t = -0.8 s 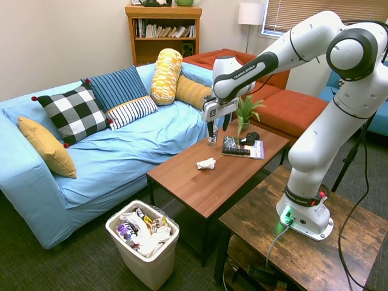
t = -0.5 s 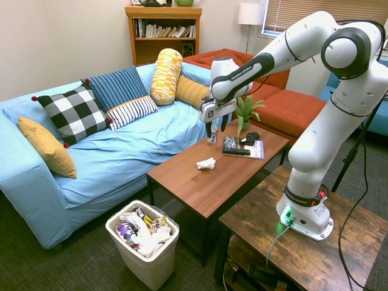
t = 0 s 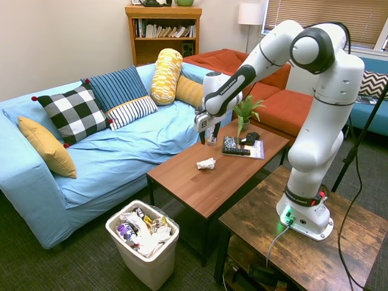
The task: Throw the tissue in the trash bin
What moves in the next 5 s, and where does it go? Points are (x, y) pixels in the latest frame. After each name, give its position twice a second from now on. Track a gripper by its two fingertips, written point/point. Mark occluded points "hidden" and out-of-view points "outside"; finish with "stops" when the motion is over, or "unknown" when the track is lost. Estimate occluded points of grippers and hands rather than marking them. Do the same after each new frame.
crumpled white tissue: (206, 164) (206, 164) (206, 164) (206, 165) (206, 165) (206, 164) (197, 166) (179, 168) (161, 183) (151, 200) (150, 203)
robot gripper: (203, 144)/(215, 137) (199, 155)/(209, 147) (201, 164)/(210, 155) (200, 169)/(209, 161) (202, 170)/(209, 163) (204, 169)/(209, 164) (196, 170)/(199, 166) (178, 173)/(181, 169) (160, 188)/(162, 185) (147, 207)/(151, 202) (141, 215)/(149, 208)

